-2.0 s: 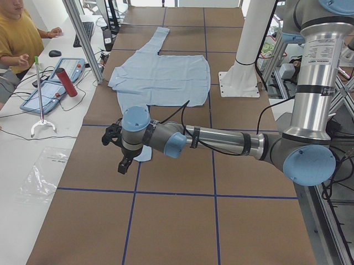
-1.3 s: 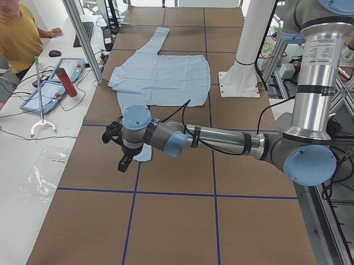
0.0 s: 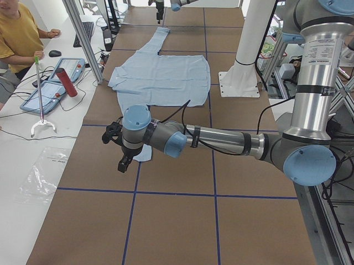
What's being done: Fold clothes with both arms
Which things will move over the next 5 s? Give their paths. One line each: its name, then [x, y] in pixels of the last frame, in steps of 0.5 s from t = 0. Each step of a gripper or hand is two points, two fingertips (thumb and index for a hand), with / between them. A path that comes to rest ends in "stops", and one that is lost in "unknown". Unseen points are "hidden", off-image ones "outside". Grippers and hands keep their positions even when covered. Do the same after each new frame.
hand on the left: [40, 52]/[44, 54] [46, 53]/[50, 54] [51, 55]/[56, 53] [56, 56]/[61, 53] stops
robot's left gripper: [124, 169]/[135, 152] [124, 169]/[135, 152] [124, 168]/[135, 151] [124, 168]/[135, 151] [124, 168]/[135, 151] [124, 168]/[135, 151] [124, 168]/[134, 151] [123, 165]/[134, 149] [123, 161]/[134, 145] [123, 158]/[134, 142] [128, 155]/[138, 139]
robot's right gripper: [160, 24]/[162, 20] [159, 27]/[161, 23] [158, 28]/[161, 24] [159, 29]/[162, 25] [160, 30]/[162, 27] [162, 29]/[162, 29] [159, 28]/[159, 28] [152, 33]/[152, 33] [140, 49]/[140, 49] [133, 68]/[134, 68] [134, 74]/[135, 74]

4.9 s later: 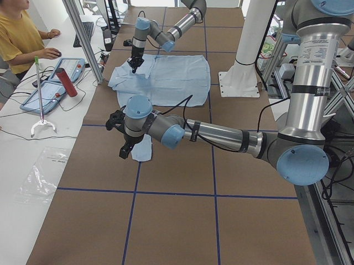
light blue shirt: [159, 87] [159, 87] [159, 87] [159, 87] [159, 87] [159, 87] [159, 85] [159, 83] [159, 81] stops
hand on the right: [55, 35]/[60, 34] outside outside outside outside outside outside outside [70, 23]/[74, 20] [71, 24]/[75, 22] [71, 25]/[76, 23]
robot's left gripper: [127, 156]/[137, 140] [134, 150]/[141, 135] [137, 157]/[141, 143] [137, 164]/[141, 151] [138, 163]/[140, 156] [139, 154]/[139, 154] [133, 121]/[133, 121] [139, 78]/[139, 78] [140, 56]/[140, 56] [141, 53]/[141, 53] [149, 51]/[149, 51]
robot's right gripper: [134, 74]/[134, 74] [132, 77]/[139, 76] [133, 68]/[143, 68] [134, 65]/[143, 64] [134, 65]/[144, 64] [135, 63]/[144, 62] [136, 50]/[145, 48] [141, 41]/[147, 39] [146, 39]/[151, 35] [148, 38]/[153, 35] [152, 38]/[157, 35]

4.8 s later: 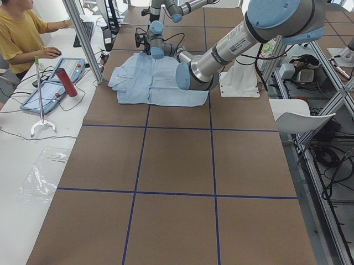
robot's left gripper: [145, 52]/[145, 52] [152, 52]/[152, 50] [159, 60]/[157, 48] [164, 71]/[161, 58] [166, 77]/[163, 64] [166, 76]/[164, 62] [167, 75]/[164, 62] [167, 75]/[164, 61] [167, 74]/[164, 61] [177, 81]/[174, 68] [200, 99]/[196, 88]
robot's right gripper: [150, 38]/[155, 35] [153, 37]/[157, 34] [159, 46]/[165, 44] [179, 50]/[185, 47] [192, 55]/[198, 51] [197, 57]/[203, 53] [199, 57]/[204, 53] [200, 58]/[205, 54] [202, 57]/[203, 57] stops

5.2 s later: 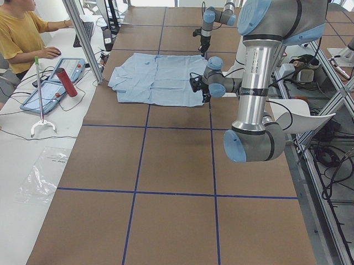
robot's left gripper: [204, 103]/[200, 92] [207, 107]/[203, 98] [206, 107]/[202, 100] [204, 107]/[202, 102] [203, 106]/[201, 103] [201, 103]/[201, 103] [206, 94]/[206, 94] [215, 88]/[215, 88] [215, 84]/[215, 83] [193, 76]/[193, 75] [170, 79]/[170, 79]
robot's right gripper: [203, 57]/[203, 57] [203, 57]/[203, 57] [203, 56]/[203, 56] [203, 56]/[203, 56] [203, 56]/[203, 56] [203, 56]/[203, 56] [203, 54]/[203, 54] [208, 50]/[208, 50] [207, 48]/[207, 48] [193, 43]/[193, 43] [176, 43]/[176, 43]

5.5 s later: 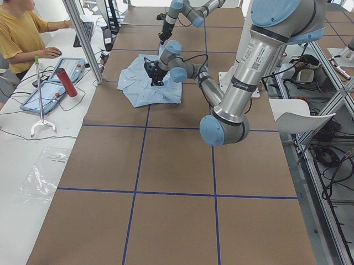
robot's left gripper: [149, 86]/[149, 86] [133, 95]/[133, 95] [128, 102]/[128, 101] [128, 103]/[128, 103] [129, 105]/[128, 102] [130, 105]/[129, 99] [130, 105]/[129, 99] [130, 105]/[129, 99] [130, 105]/[129, 99] [130, 105]/[129, 99] [141, 101]/[139, 94]
robot's right gripper: [160, 45]/[160, 45] [148, 44]/[148, 44] [141, 47]/[141, 47] [140, 49]/[140, 49] [139, 50]/[143, 49] [151, 49]/[158, 46] [161, 53]/[169, 51] [163, 56]/[171, 53] [166, 57]/[170, 56] [169, 56]/[169, 56] [178, 49]/[178, 49]

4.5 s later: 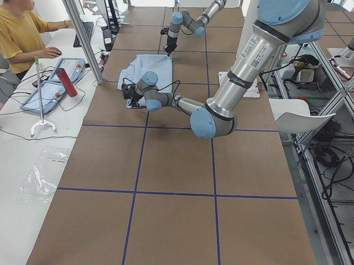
light blue shirt: [148, 81] [156, 78] [164, 75] [173, 73] [184, 72] [186, 72] [186, 72] [185, 73] [181, 74] [175, 76] [170, 79]
red bottle: [66, 82] [66, 82] [66, 82] [66, 82] [66, 82] [66, 82] [66, 82] [66, 82] [65, 80] [53, 65] [42, 50]
hand on the left: [56, 56]/[61, 52] [56, 56]/[61, 53] [56, 56]/[61, 53] [56, 56]/[61, 53] [56, 56]/[61, 53] [55, 56]/[60, 52] [54, 56]/[59, 51] [48, 52]/[52, 51] [38, 45]/[41, 50] [36, 42]/[40, 46] [33, 39]/[39, 43]
hand on the right: [71, 26]/[76, 23] [71, 26]/[76, 23] [71, 26]/[76, 23] [71, 26]/[76, 23] [71, 26]/[76, 23] [70, 26]/[75, 23] [69, 25]/[74, 22] [66, 28]/[71, 26] [61, 34]/[68, 33] stops
robot's left gripper: [130, 105]/[129, 99] [141, 101]/[139, 94] [162, 99]/[160, 92] [169, 97]/[167, 90] [177, 95]/[172, 84] [183, 96]/[178, 86] [183, 97]/[178, 89] [178, 95]/[177, 93] [164, 94]/[164, 94] [140, 95]/[140, 95] [129, 90]/[129, 90]
robot's right gripper: [169, 56]/[169, 56] [178, 49]/[178, 49] [193, 51]/[193, 51] [216, 55]/[216, 55] [226, 57]/[228, 56] [214, 55]/[220, 50] [210, 55]/[216, 50] [209, 55]/[215, 50] [208, 55]/[214, 50] [199, 55]/[206, 52] [186, 60]/[193, 58]

